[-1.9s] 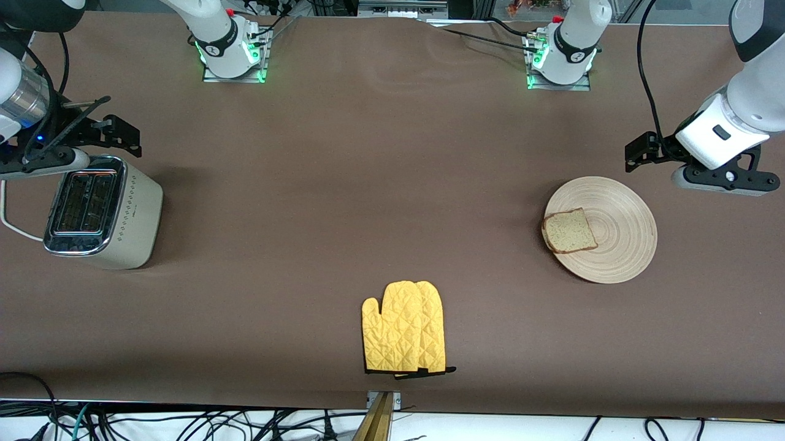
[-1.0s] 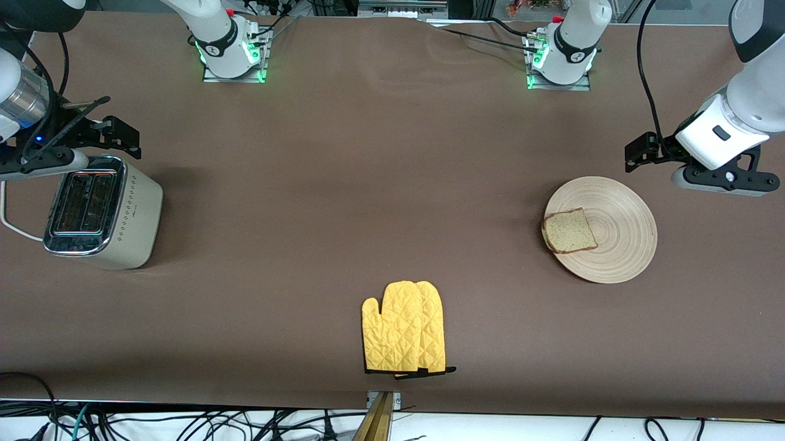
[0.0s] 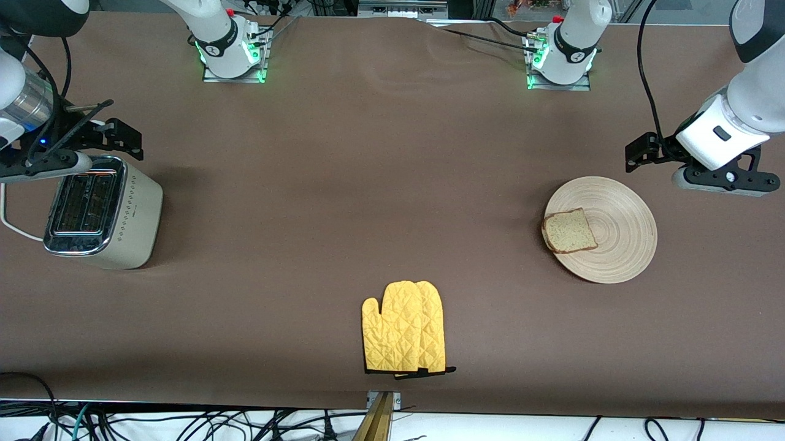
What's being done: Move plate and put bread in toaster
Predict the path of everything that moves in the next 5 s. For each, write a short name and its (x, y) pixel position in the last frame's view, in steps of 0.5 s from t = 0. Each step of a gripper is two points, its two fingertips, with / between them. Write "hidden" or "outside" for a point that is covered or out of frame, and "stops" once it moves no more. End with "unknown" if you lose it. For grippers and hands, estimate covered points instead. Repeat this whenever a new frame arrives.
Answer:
robot's left gripper: (629, 167)/(677, 173) (630, 168)/(678, 173) (630, 168)/(677, 173) (629, 167)/(677, 172) (630, 167)/(678, 172) (631, 167)/(679, 172) (635, 168)/(683, 172) (638, 169)/(685, 173) (668, 178)/(705, 184) (697, 195)/(711, 207) (670, 204)/(670, 215)

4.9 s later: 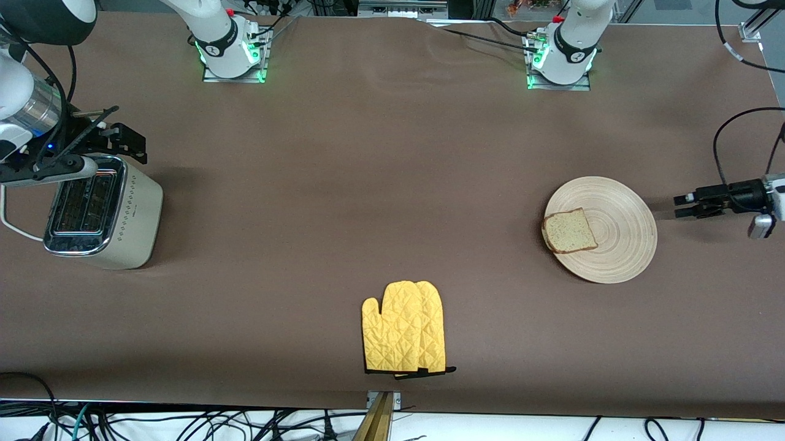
round wooden plate: (600, 229) (595, 230) (596, 230) (596, 231) (578, 230) (517, 226) (455, 222) (411, 217) stops
slice of bread: (569, 232) (565, 232) (563, 232) (564, 236) (545, 233) (484, 225) (422, 216) (380, 211) stops
robot's left gripper: (676, 202)/(677, 213) (640, 217)/(637, 225) (637, 223)/(636, 226) (635, 226)/(635, 226) (620, 229)/(620, 230) (558, 231)/(558, 233) (492, 229)/(493, 231) (449, 226)/(450, 227) (463, 227)/(468, 236) (533, 223)/(543, 243) (581, 222)/(605, 248)
robot's right gripper: (95, 166)/(143, 160) (96, 166)/(143, 160) (96, 166)/(143, 160) (96, 166)/(143, 160) (96, 166)/(143, 160) (96, 166)/(143, 160) (96, 166)/(143, 160) (99, 170)/(146, 164) (113, 182)/(158, 175) (189, 196)/(229, 190) (282, 219)/(312, 217)

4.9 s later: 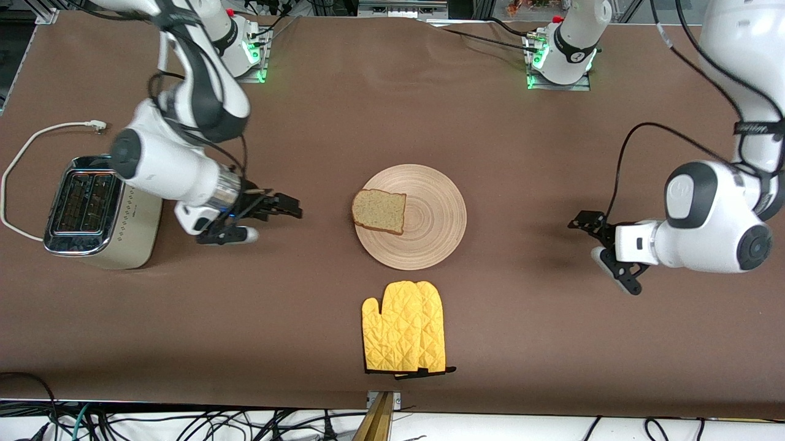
slice of bread: (380, 211) (380, 211) (380, 211) (380, 211) (379, 212) (350, 207) (313, 200) (275, 193) (187, 183) (81, 172) (43, 177)
robot's left gripper: (572, 224)/(594, 249) (621, 201)/(660, 229) (628, 163)/(678, 181) (647, 150)/(698, 158) (641, 150)/(693, 158) (644, 151)/(696, 159) (654, 156)/(700, 162) stops
robot's right gripper: (268, 216)/(299, 213) (331, 215)/(359, 215) (338, 216)/(365, 217) (348, 215)/(361, 217) (354, 216)/(356, 216) (354, 216)/(356, 216) (345, 210)/(347, 210) (273, 201)/(275, 201) (127, 196)/(130, 195) (35, 182)/(39, 182) (9, 188)/(13, 188)

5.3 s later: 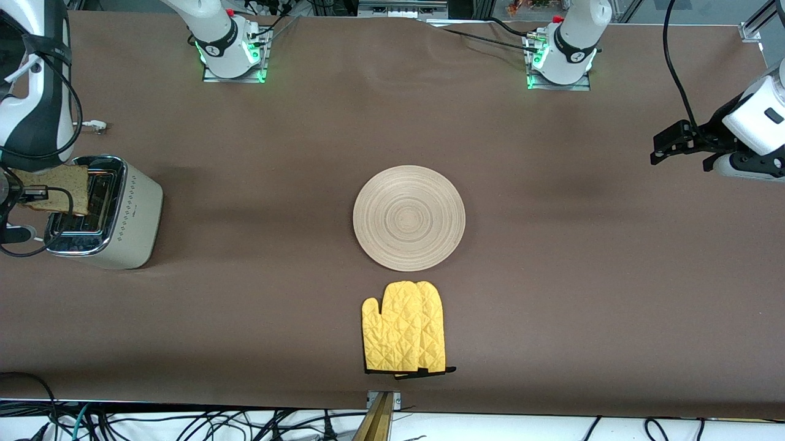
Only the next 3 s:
slice of bread: (51, 189) (58, 192) (69, 199) (76, 204) (84, 205) stops
robot's right gripper: (20, 197)/(24, 197) (28, 200)/(31, 200) (36, 207)/(40, 207) (38, 214)/(53, 214) (36, 213)/(93, 213) (64, 141)/(114, 134) (73, 144)/(121, 137)

